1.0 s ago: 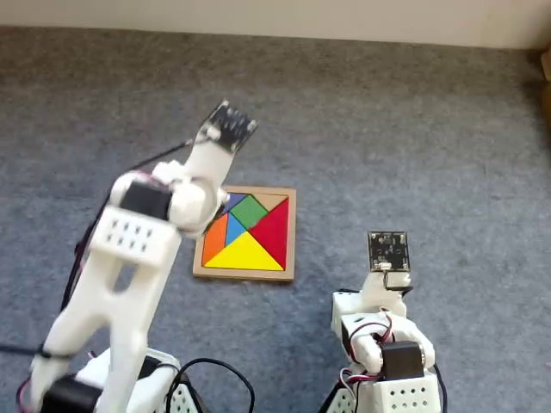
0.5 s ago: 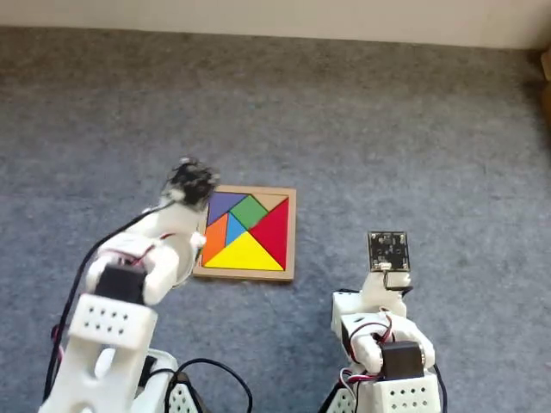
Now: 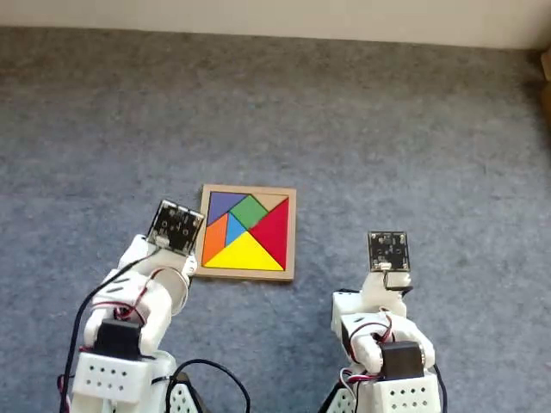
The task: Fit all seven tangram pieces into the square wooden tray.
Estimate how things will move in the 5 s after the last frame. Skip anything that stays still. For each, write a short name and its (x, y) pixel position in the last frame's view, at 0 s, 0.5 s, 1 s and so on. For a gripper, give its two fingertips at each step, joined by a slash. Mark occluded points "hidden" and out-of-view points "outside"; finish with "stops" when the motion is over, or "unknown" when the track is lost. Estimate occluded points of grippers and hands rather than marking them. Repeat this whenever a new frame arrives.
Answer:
left gripper: (165, 250)/(184, 259) (164, 246)/(182, 255) (165, 258)/(182, 267) (170, 307)/(185, 316) stops

